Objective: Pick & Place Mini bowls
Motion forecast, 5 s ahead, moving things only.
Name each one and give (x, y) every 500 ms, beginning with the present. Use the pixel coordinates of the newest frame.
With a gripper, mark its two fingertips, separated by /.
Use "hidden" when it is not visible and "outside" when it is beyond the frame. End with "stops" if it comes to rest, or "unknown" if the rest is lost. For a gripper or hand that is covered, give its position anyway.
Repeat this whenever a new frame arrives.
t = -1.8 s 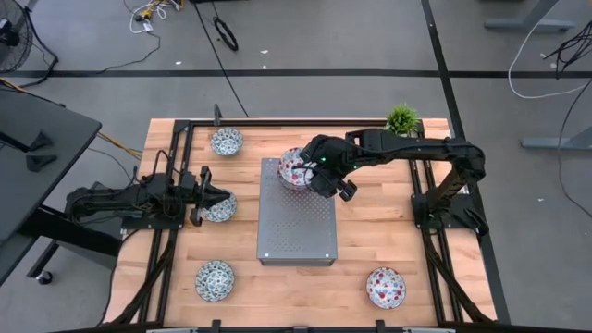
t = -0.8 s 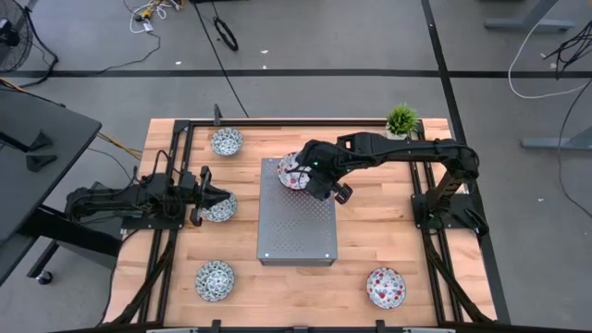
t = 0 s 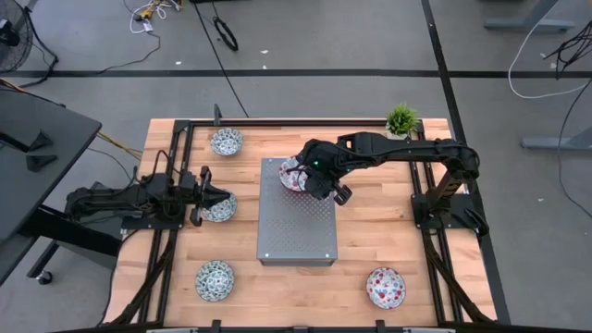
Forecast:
robot's right gripper: (312, 189)/(307, 183) (310, 186)/(303, 178) (310, 185)/(303, 176) (313, 185)/(307, 176) (302, 190)/(300, 182) (289, 187)/(289, 186) (295, 172)/(295, 172) (296, 176)/(296, 176) (296, 181)/(296, 181) stops

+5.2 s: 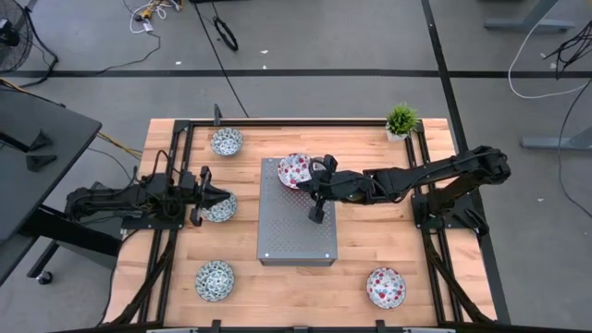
robot's right gripper: (296, 185)/(296, 185) (316, 206)/(316, 206) (343, 243)/(343, 243) (368, 264)/(368, 264) (389, 276)/(389, 276) (401, 278)/(399, 275) (403, 274)/(400, 263) (394, 280)/(393, 266) (387, 278)/(387, 264) (387, 274)/(387, 260) (386, 274)/(386, 264)

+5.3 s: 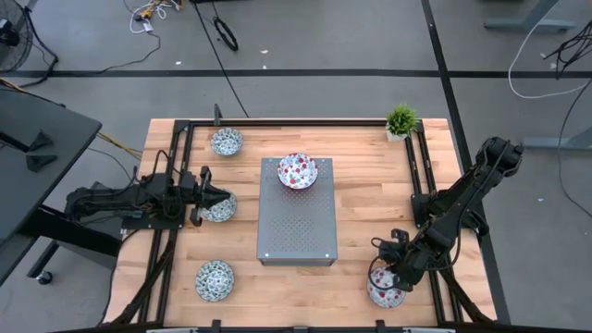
red floral mini bowl: (387, 287) (387, 287) (386, 294) (374, 296) (355, 293) (335, 242) (316, 190) (304, 162) (297, 148) stops
robot's right gripper: (386, 273)/(386, 267) (386, 271)/(386, 271) (385, 276)/(385, 276) (379, 288)/(379, 288) (355, 272)/(355, 272) (331, 222)/(331, 222) (326, 170)/(326, 170) (318, 148)/(318, 148) (308, 133)/(308, 133) (303, 135)/(303, 135) (308, 137)/(308, 137)

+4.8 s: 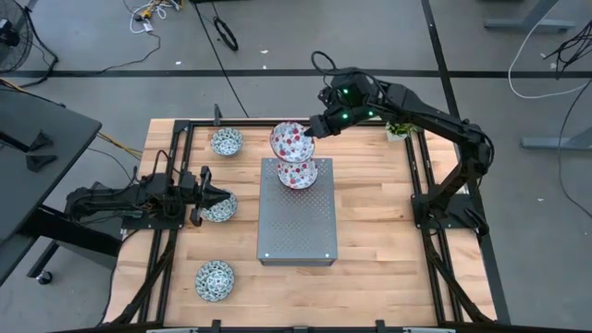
red floral mini bowl: (292, 142) (296, 149) (299, 155) (301, 160) (299, 166) stops
robot's right gripper: (305, 133)/(305, 133) (310, 141)/(310, 141) (313, 148)/(313, 148) (314, 151)/(314, 151) (311, 154)/(311, 154) (309, 158)/(309, 158) (309, 159)/(309, 158) (307, 160)/(311, 157) (305, 160)/(313, 155) (308, 155)/(315, 150) (307, 147)/(309, 140)

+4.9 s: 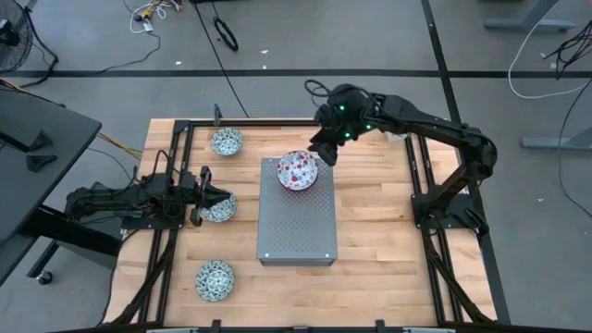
robot's right gripper: (309, 148)/(311, 141) (299, 142)/(298, 138) (299, 147)/(299, 147) (300, 158)/(300, 158) (309, 154)/(309, 154) (313, 157)/(313, 157) (311, 157)/(311, 157) (311, 158)/(311, 158) (313, 159)/(313, 159) (316, 152)/(316, 152) (325, 145)/(325, 145)

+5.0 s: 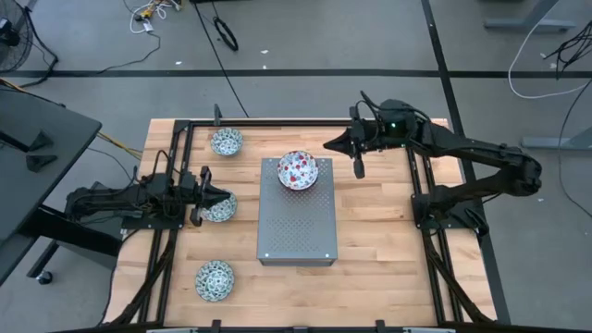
robot's right gripper: (325, 145)/(325, 145) (326, 151)/(326, 151) (337, 161)/(337, 161) (361, 176)/(361, 176) (368, 185)/(368, 185) (368, 184)/(368, 184) (381, 178)/(381, 178) (407, 166)/(407, 166) (428, 159)/(428, 159) (445, 155)/(445, 155) (447, 156)/(447, 156)

